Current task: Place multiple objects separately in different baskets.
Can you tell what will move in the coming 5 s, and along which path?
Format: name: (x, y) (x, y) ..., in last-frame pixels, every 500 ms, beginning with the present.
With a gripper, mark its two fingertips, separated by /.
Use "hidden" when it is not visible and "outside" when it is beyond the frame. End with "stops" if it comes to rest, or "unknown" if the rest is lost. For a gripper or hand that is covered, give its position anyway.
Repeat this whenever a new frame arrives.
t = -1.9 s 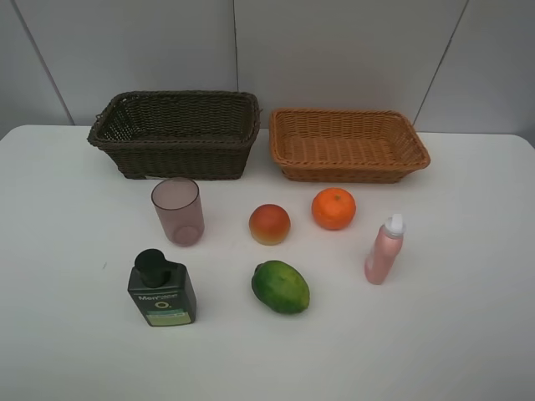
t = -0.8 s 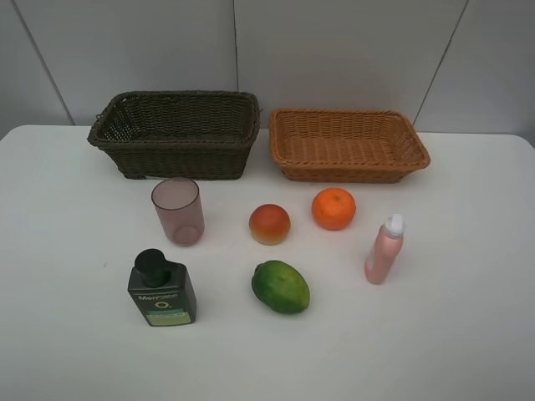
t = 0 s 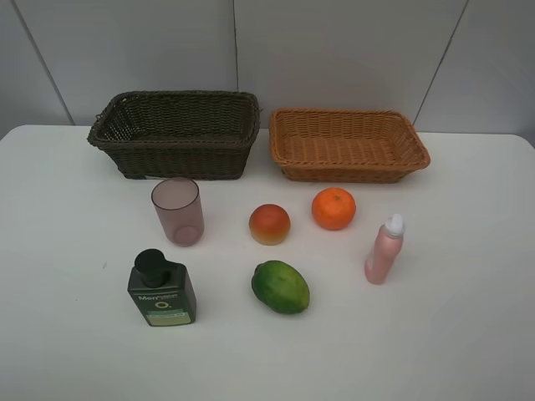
pink bottle with white cap: (385, 250) (385, 250) (385, 250) (385, 250) (385, 250) (385, 250) (330, 195) (267, 133) (209, 78) (206, 108) (202, 138)
right gripper: outside (416, 164)/(495, 173) (389, 202)/(463, 208) (361, 239)/(430, 243) (359, 254)/(412, 256) (371, 255)/(400, 257) (316, 201)/(342, 201) (253, 138)/(278, 137) (194, 82)/(220, 80) (191, 92)/(230, 92) (187, 102)/(241, 105)

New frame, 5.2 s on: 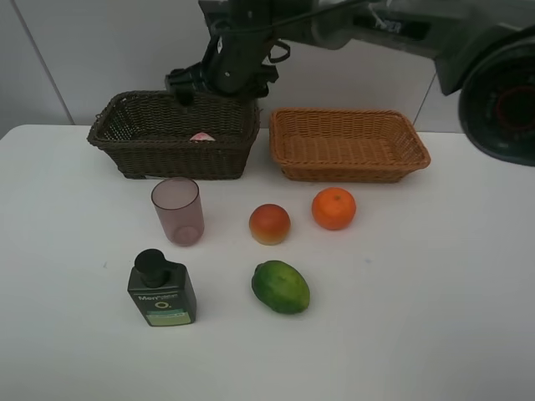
orange: (334, 209) (334, 209) (334, 209) (334, 209) (334, 209) (334, 209) (333, 209) (333, 209) (335, 204) (340, 178) (344, 152)
right gripper: (186, 105)/(244, 109) (241, 144)/(301, 147) (297, 182)/(358, 186) (305, 194)/(363, 200) (309, 198)/(365, 204) (304, 202)/(360, 208) (302, 208)/(357, 213) (308, 212)/(354, 216) (311, 207)/(357, 210) (316, 182)/(361, 181) (321, 157)/(365, 153)

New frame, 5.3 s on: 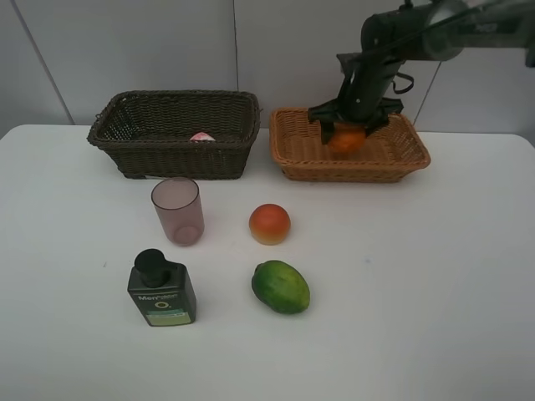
green mango: (281, 287) (281, 287) (281, 287) (281, 287) (281, 287) (281, 287) (281, 287) (280, 288) (280, 289) (281, 288) (280, 238)
right gripper: (324, 143)/(367, 137) (320, 144)/(367, 138) (310, 139)/(363, 124) (283, 221)/(339, 188) (262, 294)/(318, 248) (260, 317)/(313, 269) (263, 320)/(311, 275) (266, 315)/(303, 278) (268, 312)/(298, 279) (269, 312)/(299, 279) (260, 258)/(301, 226)

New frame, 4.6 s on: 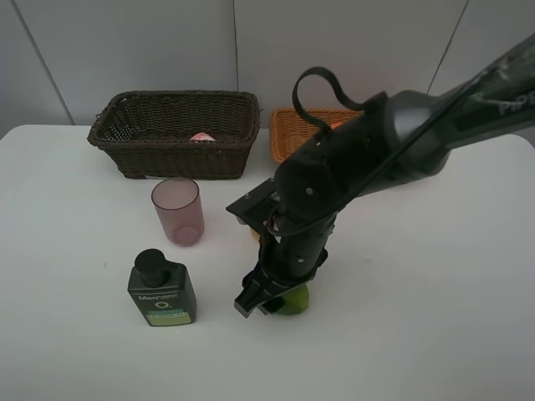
green mango: (281, 288) (280, 231) (339, 136) (364, 136) (378, 139) (384, 145) (389, 146) (386, 145) stops
right gripper: (269, 312)/(299, 279) (259, 251)/(301, 219) (316, 143)/(361, 133) (344, 139)/(384, 136) (358, 137)/(399, 139) (350, 130)/(400, 132) (307, 148)/(365, 149) (252, 179)/(316, 182) (236, 204)/(298, 207) (241, 216)/(300, 218) (249, 226)/(297, 228)

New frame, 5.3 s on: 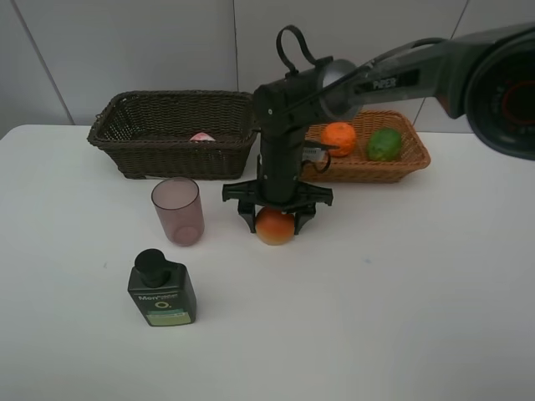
red-yellow peach: (275, 225) (275, 225) (274, 214) (280, 161) (299, 125) (306, 139) (307, 154) stops
right gripper: (253, 232)/(296, 234) (255, 233)/(294, 234) (253, 222)/(293, 221) (259, 168)/(300, 165) (279, 129)/(318, 126) (283, 136)/(327, 133) (294, 138)/(346, 133) (360, 125)/(422, 120) (436, 124)/(507, 124) outside outside

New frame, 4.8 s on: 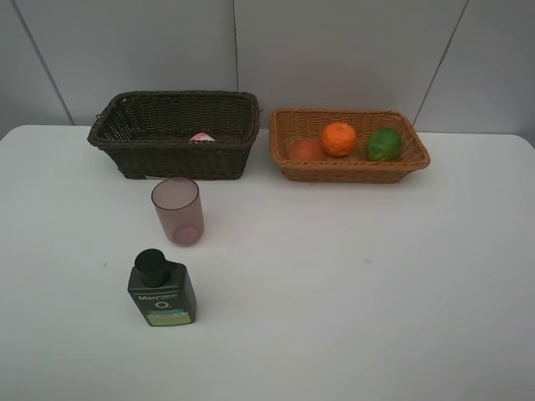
left gripper: outside outside outside outside outside outside (94, 193)/(82, 155) (112, 266)/(114, 191) (144, 284)/(150, 244) (149, 308)/(159, 259) (155, 316)/(165, 269)

